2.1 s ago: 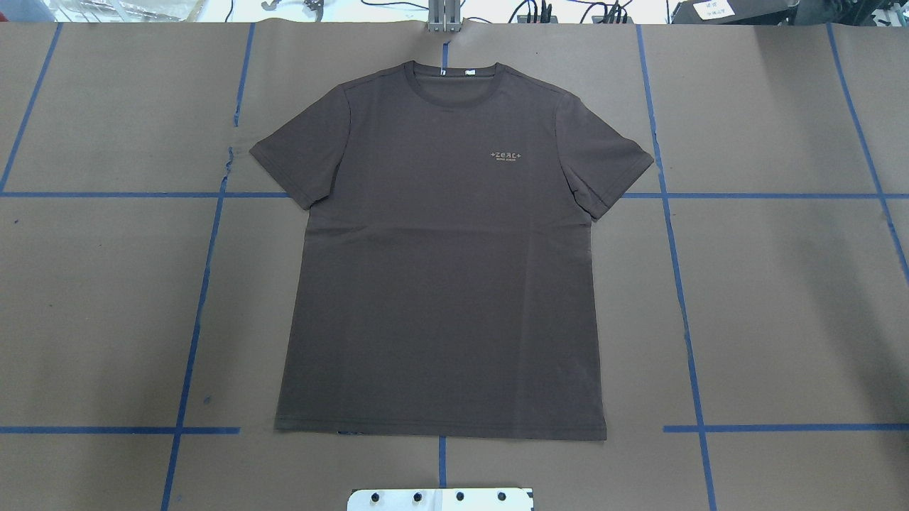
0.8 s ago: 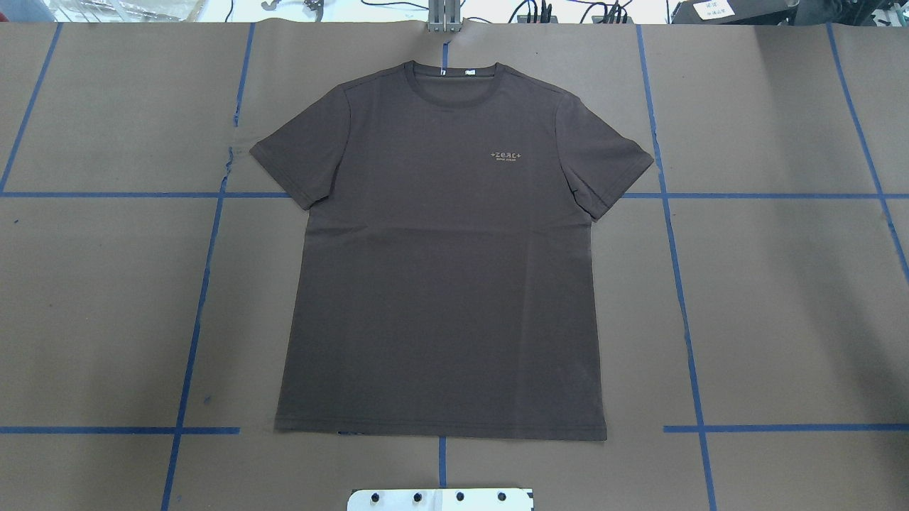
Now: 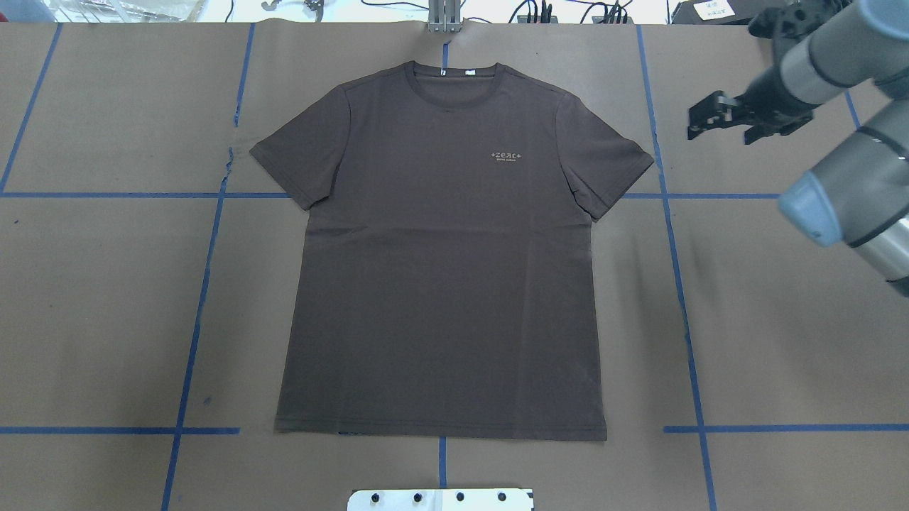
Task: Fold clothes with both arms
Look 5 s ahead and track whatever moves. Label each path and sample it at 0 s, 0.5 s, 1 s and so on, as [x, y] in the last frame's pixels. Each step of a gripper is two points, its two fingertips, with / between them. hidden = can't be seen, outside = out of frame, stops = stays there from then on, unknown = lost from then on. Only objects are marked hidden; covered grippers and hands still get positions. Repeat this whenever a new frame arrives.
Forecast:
robot's right gripper: [688, 135]/[740, 139] [634, 128]/[678, 140] [624, 146]/[664, 156] [623, 150]/[657, 158] [630, 149]/[656, 155] [632, 150]/[658, 157] [634, 152]/[657, 157] [639, 154]/[654, 158] [645, 157]/[647, 157] [636, 153]/[637, 154] [594, 152]/[595, 152]

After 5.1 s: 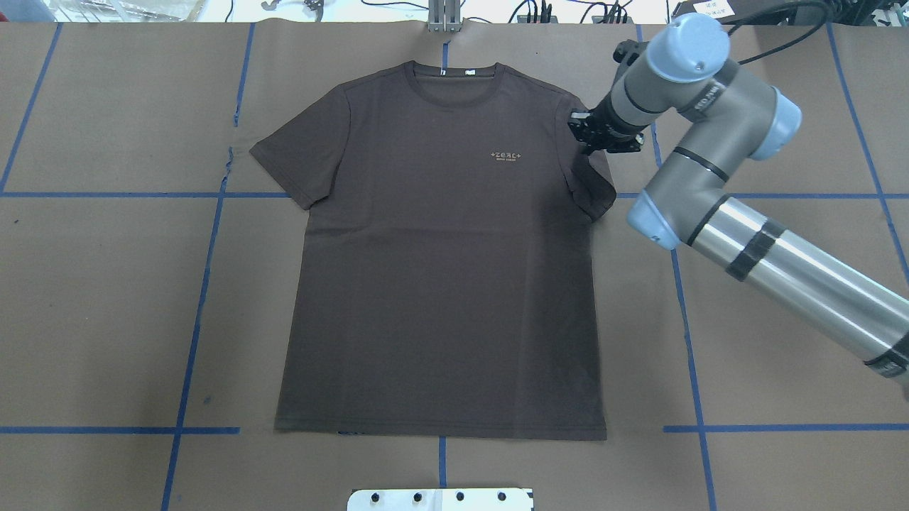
robot's left gripper: outside outside outside outside outside/[48, 139] [125, 142]/[174, 133] [187, 148]/[233, 141] [220, 148]/[258, 143] [235, 152]/[266, 148] [244, 153]/[270, 150] [249, 152]/[273, 150]
robot's right gripper: [585, 150]/[586, 151] [540, 131]/[541, 131] [535, 122]/[540, 124] [507, 120]/[541, 135] [543, 128]/[591, 152] [591, 150]/[639, 176] [601, 152]/[650, 177] stops

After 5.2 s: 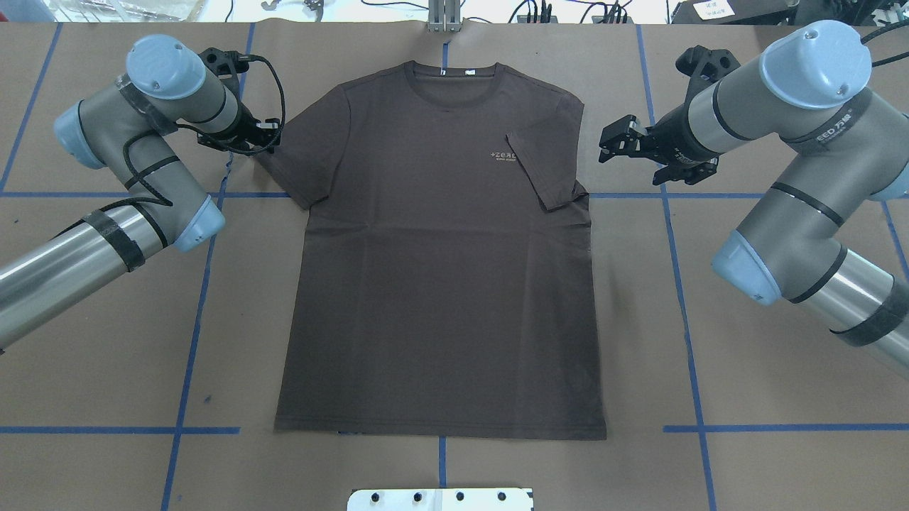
robot's left gripper: [249, 152]/[273, 150] [270, 146]/[271, 146] [306, 132]/[307, 132] [346, 131]/[347, 131] [347, 126]/[349, 126] [325, 147]/[352, 141] [309, 195]/[344, 187] [299, 210]/[334, 201] stops
robot's right gripper: [603, 159]/[652, 179] [603, 161]/[652, 181] [601, 162]/[650, 182] [597, 167]/[647, 186] [592, 166]/[641, 185] [565, 182]/[615, 202] [521, 321]/[572, 340] [535, 386]/[584, 411] [562, 398]/[607, 426] [576, 415]/[616, 439] [587, 425]/[613, 441]

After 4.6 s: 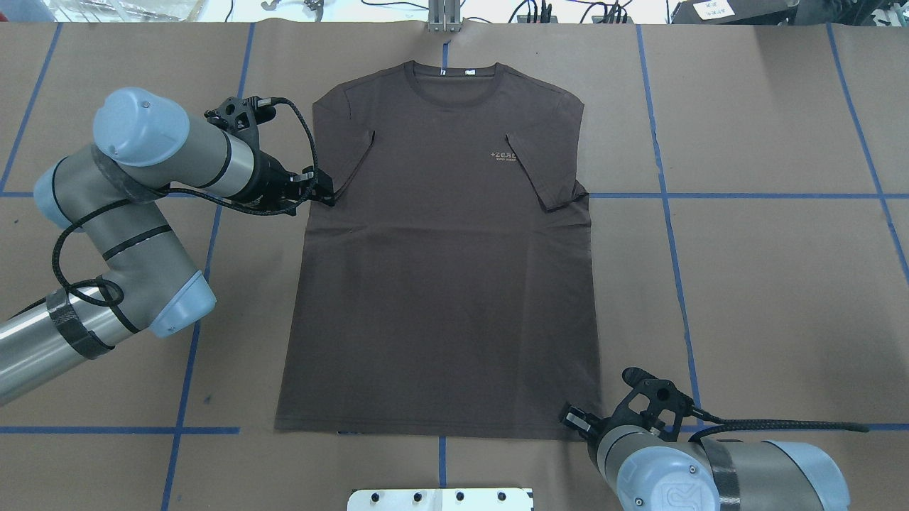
dark brown T-shirt: [445, 255] [445, 255] [445, 255] [445, 255] [445, 255] [445, 255] [445, 255] [445, 255] [445, 255] [447, 265] [449, 294]
robot's left gripper: [297, 210]/[333, 201] [297, 210]/[333, 201] [295, 211]/[331, 200] [285, 304]/[322, 286] [286, 394]/[323, 376] [276, 429]/[313, 411] [267, 437]/[303, 420] [277, 433]/[294, 425] [288, 430]/[289, 430] [295, 448]/[296, 447] [295, 495]/[296, 495]
robot's right gripper: [579, 418]/[618, 441] [591, 428]/[609, 439] [597, 433]/[598, 434] [592, 431]/[593, 432] [592, 430]/[593, 431] [591, 431]/[592, 431] [591, 432]/[592, 432] [592, 431]/[593, 432] [592, 431]/[593, 432] [603, 439]/[604, 439] [624, 460]/[625, 460]

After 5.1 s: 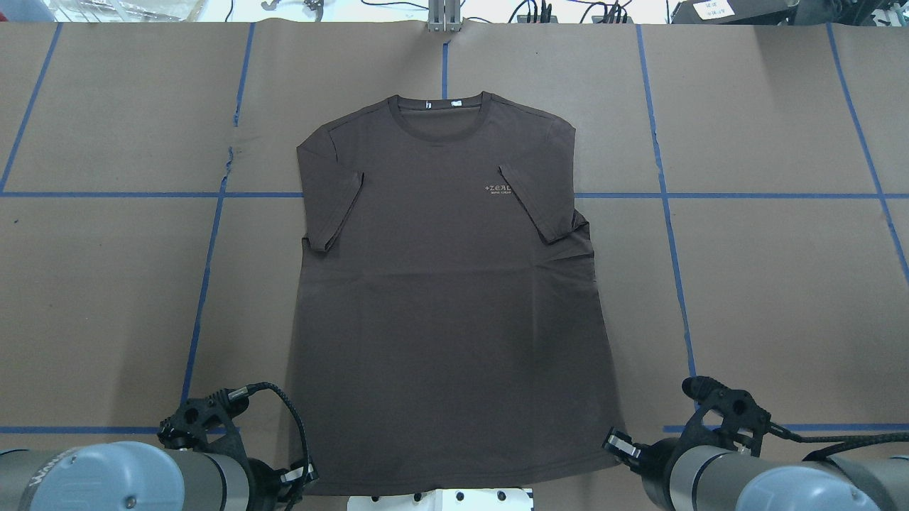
dark brown T-shirt: [449, 298] [446, 260] [445, 229] [444, 208] [443, 199] stops
robot's left gripper: [297, 491]/[298, 490] [312, 369]/[313, 368] [302, 240]/[303, 240] [299, 179]/[300, 179] [297, 158]/[298, 157] [302, 147]/[303, 146] [299, 144]/[300, 143] [300, 136]/[313, 129] [297, 127]/[311, 119] [287, 135]/[301, 127] [286, 137]/[300, 129]
robot's right gripper: [624, 453]/[625, 454] [605, 354]/[606, 354] [585, 235]/[586, 235] [574, 165]/[575, 165] [574, 137]/[575, 137] [573, 128]/[574, 129] [568, 122]/[570, 123] [548, 114]/[579, 131] [573, 181]/[608, 201] [575, 239]/[610, 260] [573, 255]/[604, 273]

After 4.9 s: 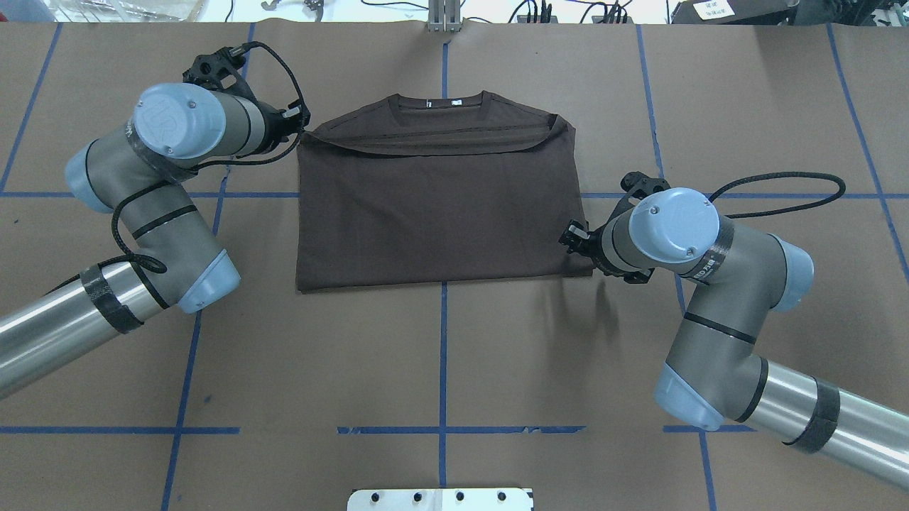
dark brown T-shirt: [443, 196] [443, 196] [443, 196] [452, 208] [497, 272] [522, 331] stops
robot's left gripper: [286, 137]/[301, 128] [285, 138]/[300, 129] [285, 138]/[300, 129] [286, 138]/[301, 129] [288, 137]/[303, 128] [295, 135]/[310, 126] [313, 186]/[328, 173] [332, 285]/[352, 269] [336, 330]/[357, 312] [341, 350]/[362, 332] [342, 348]/[361, 332]
robot's right gripper: [573, 253]/[605, 272] [575, 263]/[596, 274] [585, 269]/[585, 269] [591, 281]/[591, 281] [620, 405]/[620, 405] outside [608, 415]/[667, 441] [602, 292]/[654, 320] [598, 264]/[649, 291] stops

